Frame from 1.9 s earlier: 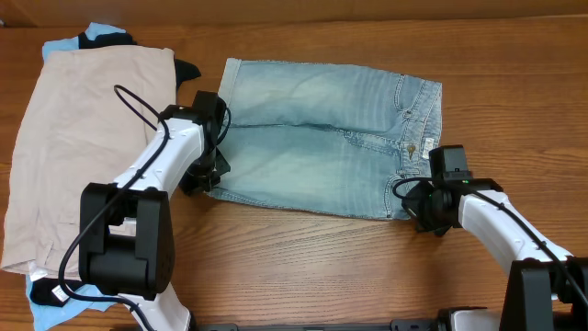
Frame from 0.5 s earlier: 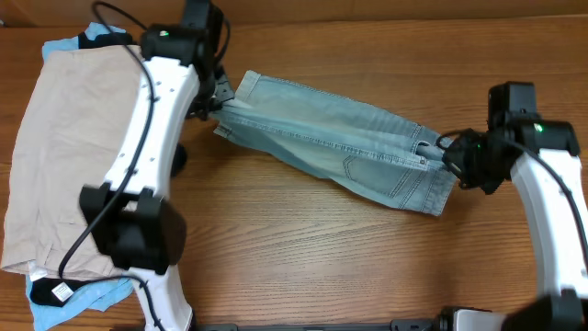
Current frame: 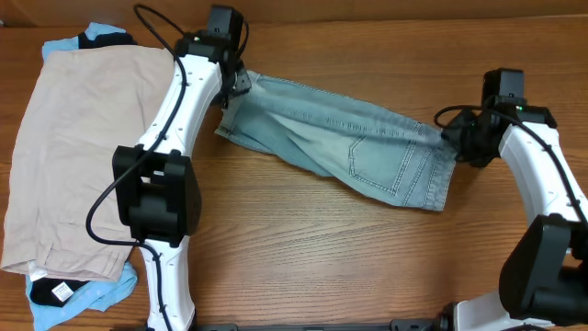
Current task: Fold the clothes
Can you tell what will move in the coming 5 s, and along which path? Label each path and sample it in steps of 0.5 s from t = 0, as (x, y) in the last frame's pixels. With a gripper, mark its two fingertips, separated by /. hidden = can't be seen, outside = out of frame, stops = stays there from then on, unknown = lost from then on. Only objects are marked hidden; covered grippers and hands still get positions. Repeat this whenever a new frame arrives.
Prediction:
robot's left gripper: (215, 93)/(235, 86) (188, 77)/(233, 64) (209, 93)/(227, 91) (232, 101)/(250, 101) (233, 84)/(261, 86) (231, 113)/(256, 115) (230, 119)/(248, 119) (236, 114)/(241, 113) (230, 120)/(230, 120) (223, 118)/(224, 118) (202, 110)/(242, 112)
robot's right gripper: (448, 134)/(465, 151) (448, 115)/(482, 144) (423, 121)/(461, 145) (421, 124)/(459, 147) stops

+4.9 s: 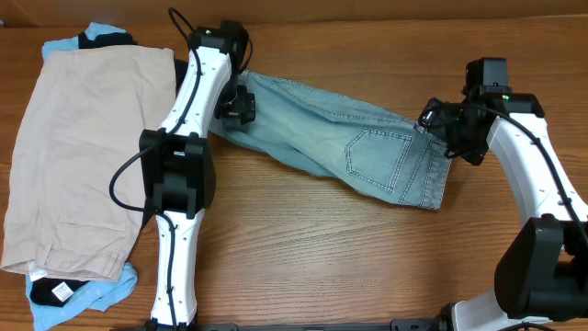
light blue denim shorts: (338, 140) (338, 140) (338, 140) (338, 140) (338, 140) (339, 139) (340, 139) (343, 139) (365, 152) (335, 143) (314, 140)
robot's left gripper: (201, 118)/(241, 120) (216, 94)/(255, 100) (241, 100)/(242, 100) (246, 107)/(246, 107) (245, 107)/(245, 107) (243, 109)/(243, 109) (242, 109)/(243, 109) (240, 117)/(240, 117) (263, 138)/(263, 138) (276, 138)/(276, 138) (266, 131)/(266, 131)
robot's right gripper: (420, 126)/(457, 149) (421, 125)/(456, 148) (422, 128)/(455, 149) (423, 130)/(453, 150) (432, 128)/(458, 148) (429, 158)/(454, 179) (428, 160)/(447, 180) (434, 172)/(435, 173) (475, 158)/(476, 159) (379, 119)/(380, 120) (341, 113)/(342, 114)

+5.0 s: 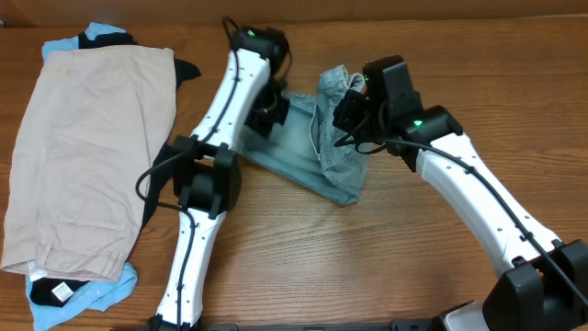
light blue denim shorts: (314, 140) (336, 138) (372, 137) (379, 137) (361, 133) (340, 137) (334, 142) (335, 142) (341, 139) (374, 128) (418, 130)
robot's left gripper: (266, 131)/(266, 131) (248, 112)/(249, 112) (271, 112)/(271, 112) (288, 129)/(288, 129) (289, 130)/(289, 130) (289, 130)/(289, 130) (276, 136)/(281, 136) (217, 101)/(254, 96) (226, 96)/(263, 93) (227, 97)/(265, 94) (238, 98)/(276, 97)
robot's right gripper: (341, 113)/(342, 114) (416, 118)/(417, 118) (465, 112)/(466, 113) (467, 112)/(468, 113) (421, 99)/(422, 100) (341, 108)/(342, 109) (315, 112)/(335, 120) (340, 139)/(363, 146) (341, 146)/(376, 154) (403, 101)/(430, 122) (519, 111)/(534, 148)

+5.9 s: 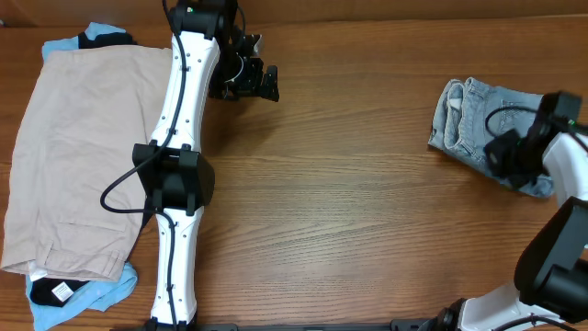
light blue denim shorts: (497, 132) (499, 122) (500, 98) (500, 91) (499, 94) (499, 95) (499, 84) (496, 72) stops
robot's right gripper: (488, 167)/(488, 167) (473, 144)/(474, 146) (462, 106)/(463, 108) (439, 65)/(459, 85) (463, 55)/(502, 76) (481, 108)/(507, 127) (476, 102)/(501, 122) (464, 87)/(488, 108) (455, 89)/(484, 114) (481, 55)/(523, 79) (481, 117)/(528, 137)

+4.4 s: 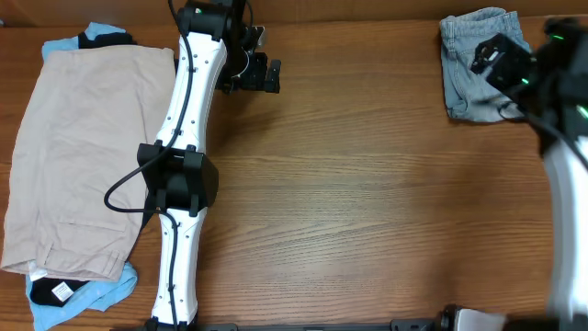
robot's left gripper: (240, 88)/(279, 89) (239, 87)/(278, 89) (239, 87)/(278, 89) (239, 87)/(278, 89) (239, 87)/(278, 89) (239, 87)/(278, 89) (239, 87)/(278, 89) (239, 87)/(278, 89) (245, 89)/(284, 91) (221, 66)/(268, 75) (150, 70)/(211, 84)
robot's right gripper: (480, 49)/(519, 75) (483, 105)/(530, 124) (474, 119)/(519, 140) (463, 116)/(511, 129) (429, 169)/(471, 170) (423, 187)/(466, 188) stops

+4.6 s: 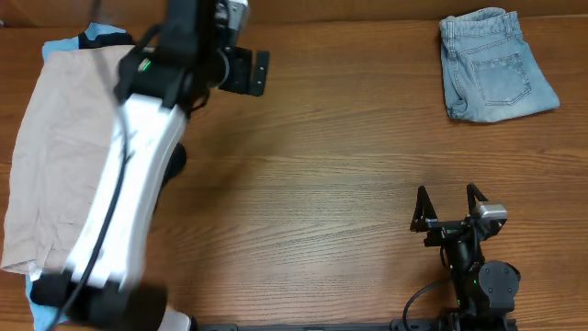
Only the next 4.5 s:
robot's left gripper: (209, 52)/(260, 65) (147, 94)/(206, 106) (150, 162)/(206, 171) (146, 182)/(201, 187) (158, 193)/(208, 198) stops

